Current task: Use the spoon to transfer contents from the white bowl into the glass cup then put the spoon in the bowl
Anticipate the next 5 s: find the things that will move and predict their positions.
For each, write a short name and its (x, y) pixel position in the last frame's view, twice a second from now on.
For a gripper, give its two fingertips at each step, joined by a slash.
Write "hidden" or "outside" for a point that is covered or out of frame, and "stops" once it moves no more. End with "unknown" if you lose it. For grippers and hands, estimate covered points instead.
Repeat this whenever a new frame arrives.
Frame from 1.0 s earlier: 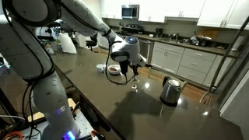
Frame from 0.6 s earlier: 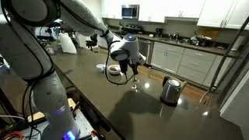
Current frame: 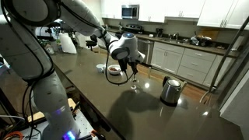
metal spoon: (135, 76) (135, 75) (135, 75) (134, 76) (132, 74) (131, 73) (133, 75) (134, 75) (134, 73) (130, 66) (124, 61)
gripper: (135, 74)/(135, 74) (135, 73)/(135, 72) (135, 73)/(135, 72) (134, 73)/(134, 73) (133, 72)/(133, 72) (131, 70)/(131, 70) (134, 72)/(133, 72) (134, 72)/(133, 72) (134, 70)/(134, 69) (130, 62)/(130, 62) (124, 57)/(124, 57)

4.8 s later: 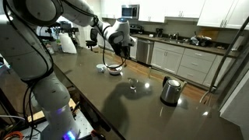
metal spoon: (126, 61) (121, 61) (118, 64) (116, 67) (116, 69) (118, 71) stops
gripper: (126, 59)/(126, 58) (123, 58)/(122, 57) (119, 61)/(119, 60) (117, 64)/(116, 64) (118, 67)/(117, 67) (120, 71)/(119, 70) (123, 75)/(122, 72) (126, 71)/(124, 68) (128, 65)/(125, 62) (124, 59)/(121, 56) (119, 54)/(115, 50)

